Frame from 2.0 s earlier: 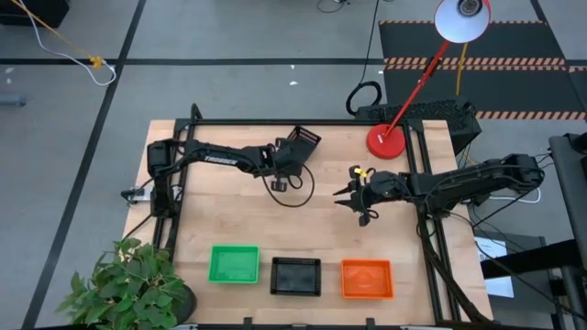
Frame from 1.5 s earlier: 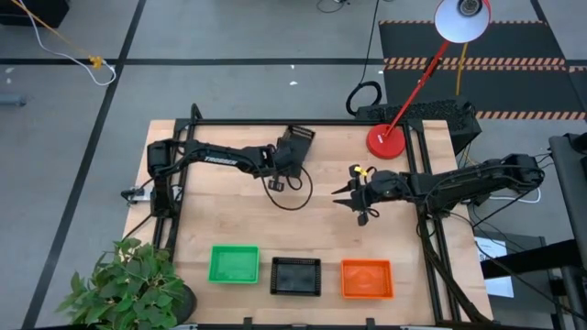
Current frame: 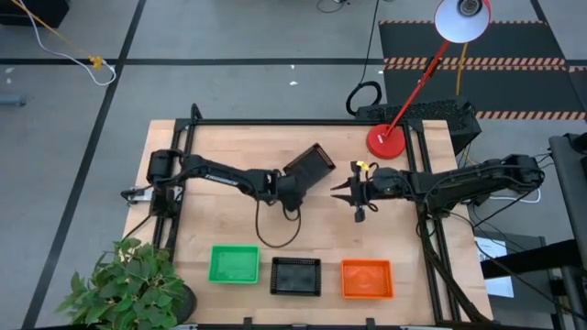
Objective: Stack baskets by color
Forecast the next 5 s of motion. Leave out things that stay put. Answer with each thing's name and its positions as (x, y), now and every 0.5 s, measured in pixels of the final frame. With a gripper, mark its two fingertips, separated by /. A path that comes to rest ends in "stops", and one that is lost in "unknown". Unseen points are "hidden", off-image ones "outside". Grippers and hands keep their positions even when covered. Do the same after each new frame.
black plastic basket: (309, 168) (316, 182) (322, 196) (320, 202) (327, 218) (330, 223) (331, 214) (329, 221) (318, 247) (302, 274) (300, 272)
robot's left gripper: (295, 181)/(294, 181) (305, 202)/(304, 202) (305, 210)/(304, 210) (303, 216)/(302, 216) (309, 230)/(308, 230) (310, 230)/(309, 231) (315, 212)/(312, 215) (296, 204)/(291, 212) (274, 173)/(277, 183) (274, 164)/(277, 173) (277, 172)/(279, 181)
robot's right gripper: (330, 195)/(330, 190) (334, 202)/(334, 191) (340, 219)/(337, 209) (337, 216)/(337, 214) (333, 208)/(333, 197) (332, 202)/(332, 194) (335, 203)/(335, 202) (340, 207)/(340, 207) (328, 232)/(328, 232) (309, 258)/(309, 257) (303, 259)/(303, 259)

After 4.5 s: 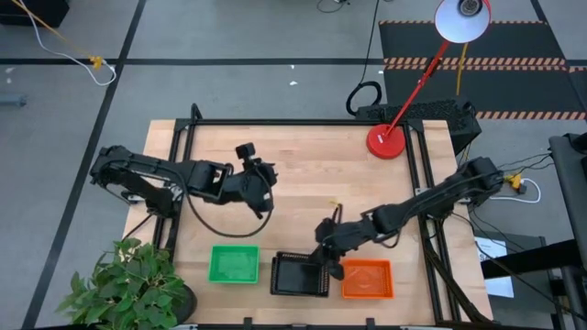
robot's left gripper: (274, 164)/(277, 173) (277, 172)/(279, 181) (278, 174)/(279, 183) (278, 174)/(279, 183) (279, 173)/(281, 182) (277, 165)/(279, 174) (265, 169)/(266, 176) (249, 189)/(249, 189) (240, 190)/(240, 191) (235, 192)/(235, 193) (234, 195)/(234, 196)
robot's right gripper: (309, 258)/(309, 257) (303, 259)/(303, 259) (306, 257)/(306, 256) (306, 256)/(306, 255) (309, 256)/(308, 247) (334, 226)/(332, 217) (344, 195)/(344, 195) (348, 199)/(348, 199) (354, 201)/(354, 201) (359, 195)/(359, 195) (362, 194)/(362, 194)

